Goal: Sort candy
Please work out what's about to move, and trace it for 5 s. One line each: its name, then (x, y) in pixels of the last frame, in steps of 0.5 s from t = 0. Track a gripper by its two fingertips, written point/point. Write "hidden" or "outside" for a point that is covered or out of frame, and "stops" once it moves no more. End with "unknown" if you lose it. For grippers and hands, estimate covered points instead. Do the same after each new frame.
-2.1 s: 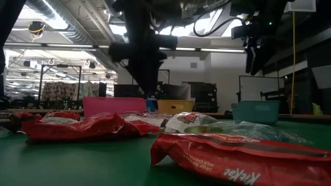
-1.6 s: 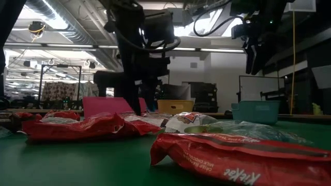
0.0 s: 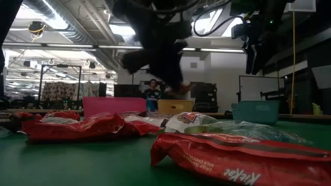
brown wrapped candy bar: (178, 89) (179, 80) hidden hidden hidden hidden hidden hidden hidden hidden hidden
robot's left gripper: (184, 86)/(180, 89) (181, 78)/(180, 81) (176, 80)/(177, 82) (177, 78)/(180, 82) (176, 85)/(180, 84) (132, 95)/(126, 88) (118, 116)/(107, 117) (115, 127)/(104, 130) (114, 128)/(106, 130) (127, 118)/(121, 119) (144, 102)/(141, 102)

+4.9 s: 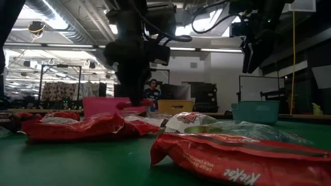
small red wrapped candy: (134, 105) (137, 92) (133, 87) hidden hidden hidden hidden hidden hidden hidden hidden
white candy packet: (190, 122) (190, 122) (190, 122) (190, 122) (190, 122) (190, 122) (190, 122) (191, 121) (191, 121) (188, 105) (182, 79)
robot's left gripper: (140, 106)/(137, 106) (142, 86)/(141, 88) (132, 86)/(133, 89) (131, 86)/(134, 89) (135, 86)/(138, 89) (136, 86)/(140, 89) (140, 85)/(143, 88) (143, 85)/(147, 88) (143, 85)/(147, 88) (142, 83)/(146, 86) (133, 57)/(137, 57)
robot's right gripper: (248, 73)/(244, 73) (253, 66)/(246, 71) (254, 65)/(246, 71) (244, 49)/(235, 60) (244, 35)/(225, 46) (227, 78)/(205, 79) (219, 112)/(195, 109) (224, 127)/(197, 125) (223, 129)/(200, 129) (218, 128)/(204, 128) (208, 105)/(196, 105)

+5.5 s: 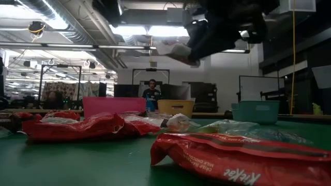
white candy packet: (177, 52) (173, 49) (175, 65) (174, 81) (175, 92) hidden hidden hidden hidden hidden hidden
small red wrapped candy: (62, 116) (62, 116) (62, 116) (62, 116) (62, 116) (62, 116) (62, 116) (63, 116) (67, 116) (90, 105) (126, 87)
robot's left gripper: (117, 27)/(120, 23) (93, 33)/(94, 28) (80, 55)/(78, 50) (80, 54)/(78, 48) (80, 54)/(78, 47) (82, 64)/(77, 59) (80, 93)/(67, 95) (74, 123)/(57, 131) (72, 129)/(63, 132) (96, 120)/(93, 121) (145, 91)/(146, 90)
robot's right gripper: (188, 59)/(182, 58) (181, 55)/(179, 52) (182, 69)/(181, 66) (183, 85)/(182, 83) (184, 89)/(182, 86) (184, 90)/(182, 85) (183, 89)/(181, 86) (182, 85)/(177, 81) (210, 95)/(198, 92) (245, 105)/(227, 103) (266, 104)/(244, 107)

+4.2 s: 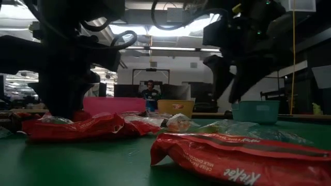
small red wrapped candy: (69, 116) (105, 98) (140, 79) hidden hidden hidden hidden hidden hidden hidden hidden
robot's left gripper: (73, 130)/(68, 132) (114, 111)/(113, 111) (153, 81)/(154, 81) (133, 84)/(134, 85) (127, 85)/(129, 87) (128, 84)/(131, 88) (131, 84)/(133, 87) (133, 83)/(136, 86) (136, 82)/(140, 85) stops
robot's right gripper: (229, 102)/(214, 99) (251, 106)/(233, 104) (281, 101)/(253, 107) (314, 97)/(276, 106) (314, 79)/(268, 93) (315, 96)/(264, 106) (316, 95)/(263, 106) (329, 102)/(266, 110) outside/(279, 117) (291, 99)/(243, 106) (232, 94)/(203, 95)

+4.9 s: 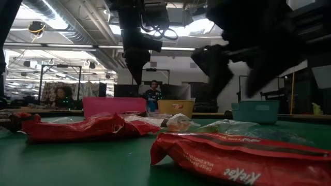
green candy in clear wrapper: (226, 128) (226, 128) (227, 128) (230, 129) (220, 111) (217, 87) (219, 69) (231, 77) (243, 84) hidden hidden
robot's left gripper: (138, 81)/(140, 84) (138, 81)/(139, 85) (138, 81)/(140, 84) (139, 81)/(141, 84) (139, 81)/(141, 84) (140, 81)/(142, 84) (140, 81)/(142, 84) (140, 81)/(143, 84) (141, 81)/(143, 84) (143, 80)/(145, 83) (150, 79)/(153, 78)
robot's right gripper: (247, 94)/(212, 98) (257, 114)/(220, 117) (256, 120)/(219, 124) (259, 128)/(234, 133) (240, 115)/(232, 116) (226, 67)/(222, 68) (230, 68)/(228, 68) (252, 82)/(251, 82) (255, 83)/(254, 83) stops

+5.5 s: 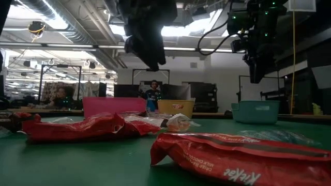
pale green wrapped candy: (164, 118) (164, 118) (164, 118) (164, 118) (164, 118) (165, 118) (169, 116) (192, 91) (213, 62) (220, 45) (221, 43)
robot's left gripper: (157, 71)/(162, 64) (150, 92)/(156, 85) (146, 113)/(152, 108) (150, 115)/(154, 111) (151, 117)/(156, 113) (153, 125)/(157, 123) (156, 123)/(157, 123) (189, 91)/(189, 91) (207, 63)/(207, 63) (215, 46)/(215, 46) (216, 43)/(216, 43)
robot's right gripper: (256, 83)/(252, 83) (256, 83)/(252, 83) (253, 83)/(250, 83) (253, 83)/(250, 83) (253, 83)/(250, 83) (253, 83)/(250, 83) (240, 69)/(236, 74) (224, 49)/(218, 57) (224, 26)/(214, 36) (220, 34)/(212, 42) (213, 27)/(205, 35)

